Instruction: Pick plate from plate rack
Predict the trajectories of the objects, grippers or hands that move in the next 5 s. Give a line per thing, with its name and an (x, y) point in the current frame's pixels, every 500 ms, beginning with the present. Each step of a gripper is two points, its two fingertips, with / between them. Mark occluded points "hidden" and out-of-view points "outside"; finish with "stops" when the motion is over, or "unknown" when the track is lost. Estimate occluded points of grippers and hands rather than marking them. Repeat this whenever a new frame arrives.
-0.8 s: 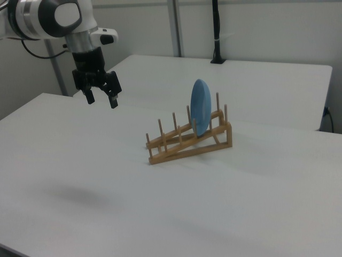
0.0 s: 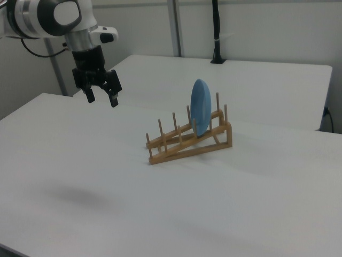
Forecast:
blue plate: (200, 108) (200, 108) (200, 108) (200, 108) (200, 108) (200, 107) (201, 99) (202, 91) (193, 89) (177, 92) (154, 106)
gripper: (115, 106)/(94, 102) (139, 88)/(116, 86) (187, 82)/(166, 84) (208, 86)/(193, 89) (209, 92)/(199, 94) (210, 93)/(203, 94) (211, 92)/(207, 93) (213, 86)/(211, 86) (211, 63)/(210, 64) (201, 71)/(200, 71) (169, 101)/(168, 101)

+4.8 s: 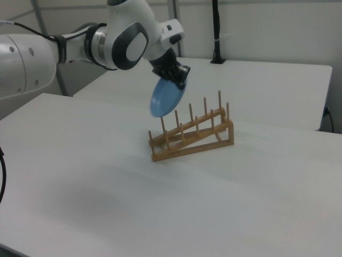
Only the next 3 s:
blue plate: (168, 93) (135, 124) (102, 156) (95, 171) (95, 183) (95, 193) (95, 193)
gripper: (184, 87)/(182, 87) (148, 119)/(147, 119) (128, 146)/(127, 145) (125, 171)/(123, 171) (130, 179)/(122, 178) (142, 140)/(115, 137) (128, 111)/(103, 108)

